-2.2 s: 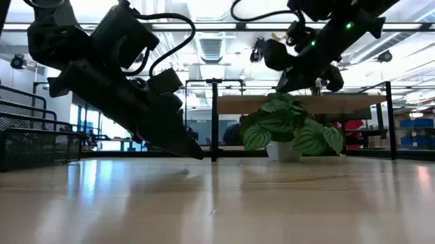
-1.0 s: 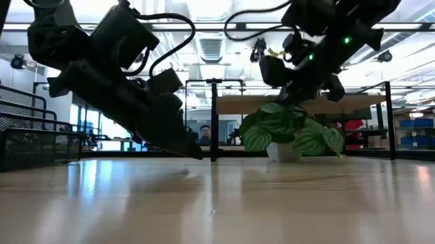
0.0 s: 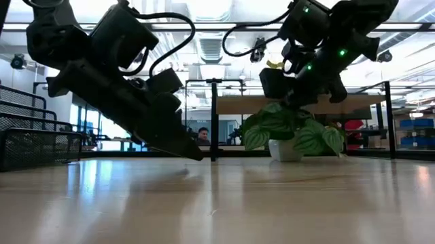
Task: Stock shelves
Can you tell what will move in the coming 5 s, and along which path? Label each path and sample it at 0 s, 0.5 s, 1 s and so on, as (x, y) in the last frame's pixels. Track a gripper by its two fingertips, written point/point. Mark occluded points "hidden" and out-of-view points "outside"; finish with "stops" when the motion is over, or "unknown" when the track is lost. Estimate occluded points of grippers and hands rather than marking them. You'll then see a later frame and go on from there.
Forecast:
right gripper: (286, 113)/(281, 110) (288, 91)/(284, 89) (292, 97)/(287, 94) (298, 111)/(288, 108) (294, 111)/(283, 106) (292, 103)/(286, 100) (283, 123)/(276, 118) (274, 136)/(266, 132) (278, 139)/(270, 134) (280, 140)/(272, 135) (283, 141)/(274, 136)

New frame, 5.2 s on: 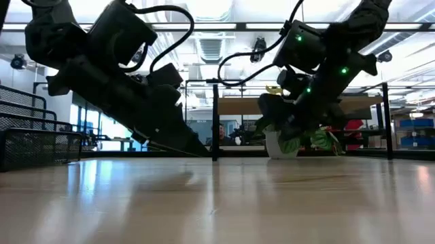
left gripper: (208, 156)/(209, 152) (208, 155)/(209, 151) (208, 155)/(209, 151) (208, 155)/(209, 151) (208, 155)/(208, 151) (207, 155)/(208, 150) (207, 155)/(208, 150) (193, 146)/(197, 140) (155, 121)/(158, 103) (115, 96)/(114, 67) (81, 80)/(89, 56)
right gripper: (284, 142)/(275, 136) (289, 155)/(280, 149) (290, 159)/(282, 153) (289, 156)/(280, 150) (284, 152)/(274, 148) (276, 152)/(267, 147) (270, 146)/(263, 138) (269, 131)/(261, 125) (267, 123)/(260, 116) (263, 115)/(257, 108) (259, 111)/(255, 106)

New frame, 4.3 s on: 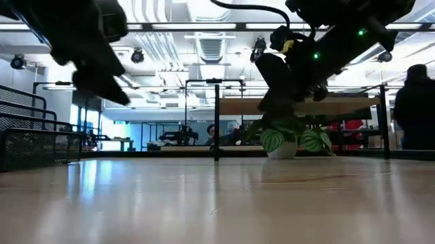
black mesh file organizer: (24, 133) (24, 133) (24, 133) (24, 133) (24, 133) (26, 132) (29, 130) (34, 128) (38, 126) (45, 125) (57, 125)
left gripper: (128, 103)/(124, 72) (95, 87)/(99, 61) (69, 80)/(73, 60) (53, 88)/(46, 74) (38, 97)/(19, 88) (32, 101)/(13, 96) (31, 102)/(22, 99) (34, 103)/(30, 101) (40, 103)/(37, 101) (52, 101)/(50, 99) (66, 97)/(64, 95)
right gripper: (265, 117)/(258, 108) (261, 112)/(255, 107) (256, 109)/(252, 104) (250, 105)/(246, 101) (245, 102)/(241, 97) stops

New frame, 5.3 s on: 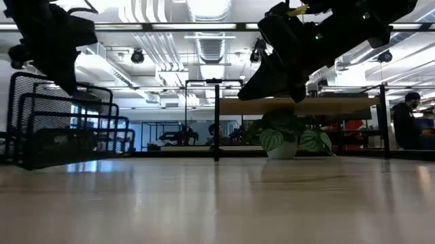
black mesh file organizer: (67, 125) (79, 126) (92, 126) (100, 126) (101, 129) (100, 129) (100, 129) (100, 129) (100, 129) (103, 128) (116, 109)
left gripper: (73, 95)/(72, 93) (89, 97)/(89, 94) (103, 98)/(105, 95) (110, 95)/(112, 93) (114, 90)/(119, 88) (113, 78)/(121, 76) (105, 75)/(114, 70) (104, 98)/(113, 92) (106, 100)/(114, 96) (112, 98)/(117, 95) (125, 79)/(128, 77)
right gripper: (242, 101)/(238, 96) (243, 102)/(239, 97) (240, 114)/(236, 109) (229, 143)/(226, 138) (228, 144)/(224, 140) (228, 144)/(225, 140) (228, 144)/(225, 140) (230, 143)/(227, 138) (234, 140)/(230, 136) stops

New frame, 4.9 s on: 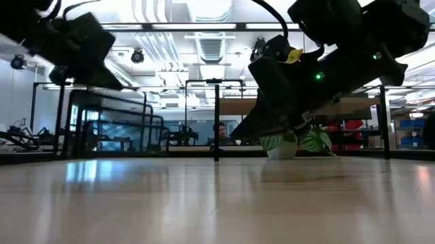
black mesh file organizer: (110, 121) (141, 62) (178, 28) (231, 44) (255, 62) (258, 74) (258, 84) stops
left gripper: (119, 90)/(122, 87) (150, 37)/(152, 34) (179, 8)/(182, 5) (233, 23)/(235, 20) (258, 44)/(261, 41) (259, 55)/(262, 52) (254, 64)/(258, 61) (251, 59)/(257, 55) (248, 46)/(254, 40) (240, 24)/(245, 16) (207, 25)/(215, 20)
right gripper: (234, 140)/(230, 136) (234, 140)/(230, 136) (234, 140)/(230, 136) (236, 140)/(232, 135) (244, 140)/(240, 135) (247, 139)/(243, 134) (249, 139)/(245, 134) (249, 138)/(245, 133) stops

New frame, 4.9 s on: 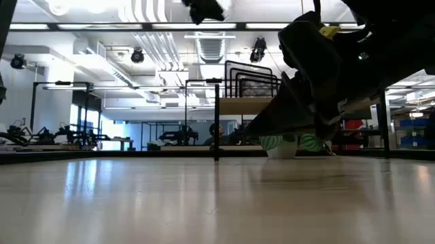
thick book: hidden hidden hidden hidden hidden hidden hidden hidden hidden (10, 159) (14, 168)
left gripper: (219, 20)/(224, 16) (154, 47)/(176, 40) (67, 88)/(112, 75) (5, 100)/(42, 95) outside outside outside outside outside outside outside
right gripper: (248, 136)/(244, 131) (251, 133)/(247, 127) (248, 131)/(244, 124) (247, 128)/(243, 121) (245, 124)/(241, 117) (235, 108)/(230, 100) (191, 53)/(186, 43) (179, 58)/(174, 50) (99, 105)/(94, 97) (35, 152)/(28, 143) (37, 185)/(27, 171)

